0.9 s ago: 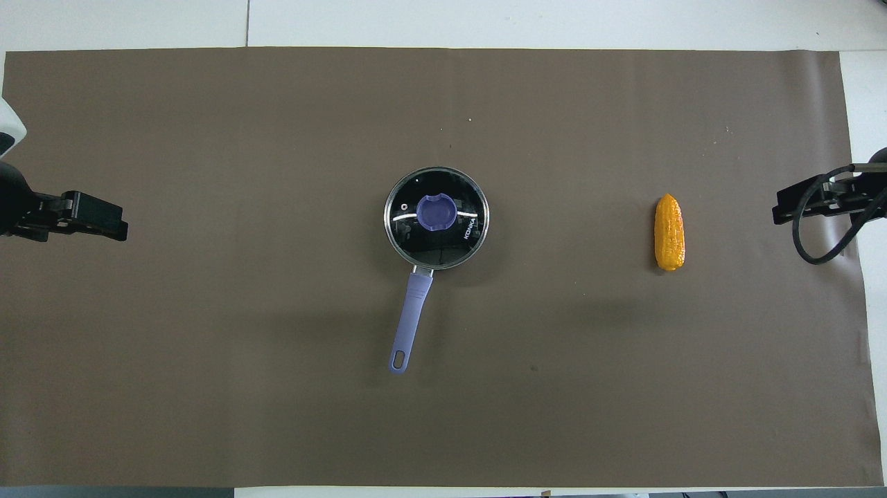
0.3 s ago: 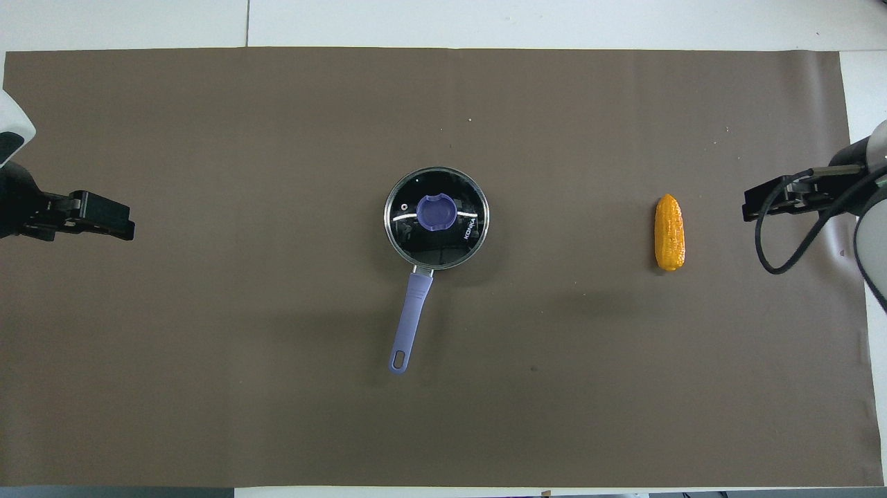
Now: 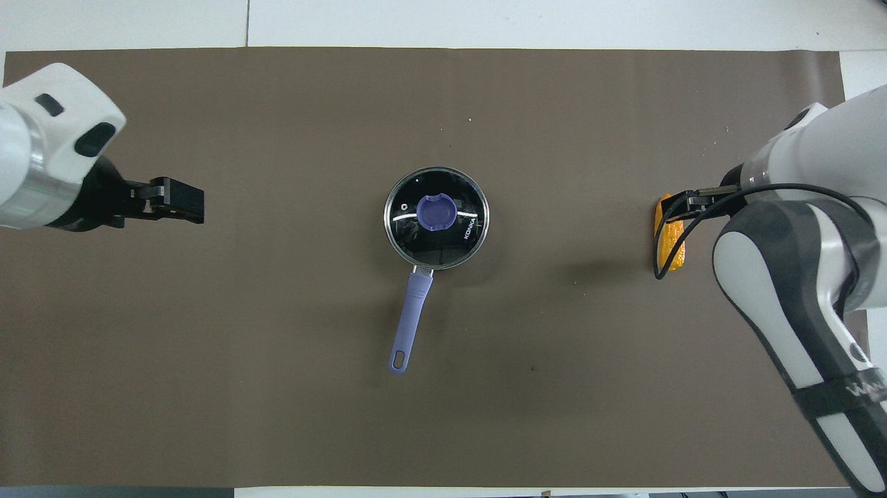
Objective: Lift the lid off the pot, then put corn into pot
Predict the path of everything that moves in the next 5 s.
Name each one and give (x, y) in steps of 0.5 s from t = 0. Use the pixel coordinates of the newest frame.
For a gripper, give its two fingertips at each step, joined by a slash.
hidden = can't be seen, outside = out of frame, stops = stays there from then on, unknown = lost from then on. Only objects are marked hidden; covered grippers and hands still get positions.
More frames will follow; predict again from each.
glass lid with purple knob: (437, 217) (437, 217) (437, 217) (437, 217) (437, 217) (436, 217) (429, 214) (304, 178) (181, 196) (145, 220) (152, 231)
yellow corn cob: (669, 232) (669, 232) (669, 232) (669, 230) (690, 215) (755, 198) (745, 198) (692, 186) (509, 198) (439, 216) (438, 225)
robot's left gripper: (195, 212)/(121, 217) (414, 192)/(353, 201) (450, 190)/(394, 198) (464, 203)/(409, 208) (462, 207)/(410, 211) (454, 208)/(416, 212) (450, 206)/(411, 210) (306, 159)/(259, 169) (139, 174)/(99, 179) (145, 216)/(109, 218) (154, 226)/(119, 227)
robot's right gripper: (728, 213)/(669, 217) (698, 235)/(646, 237) (693, 240)/(647, 241) (677, 243)/(654, 244) (700, 224)/(676, 225) (766, 212)/(736, 213) (759, 213)/(729, 214) (706, 193)/(678, 195) (496, 202)/(471, 202) (445, 225)/(423, 226) (456, 228)/(423, 230)

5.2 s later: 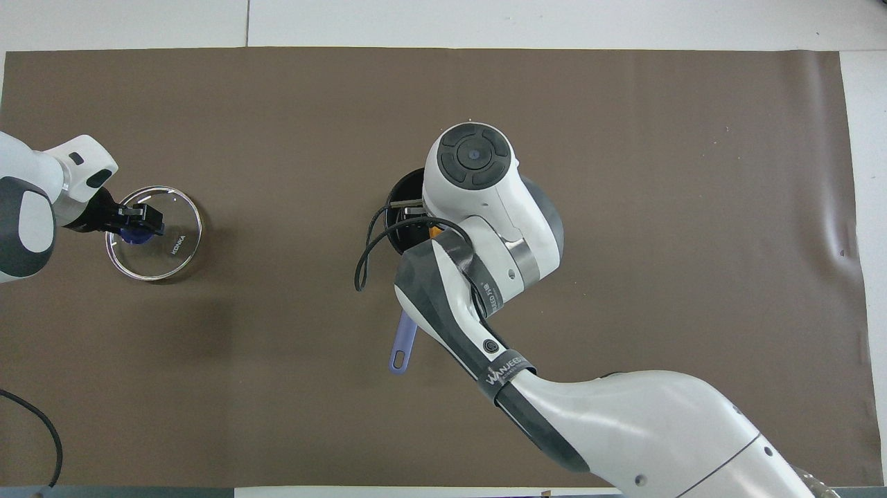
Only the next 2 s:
robot's left gripper: (155, 226)/(120, 227) (159, 226)/(123, 227) (153, 195)/(97, 195) (99, 211)/(28, 211) (116, 231)/(45, 227)
robot's right gripper: (470, 220)/(424, 222) (646, 163)/(578, 166) (792, 196)/(718, 196) (839, 209)/(765, 212) (836, 224)/(762, 228)

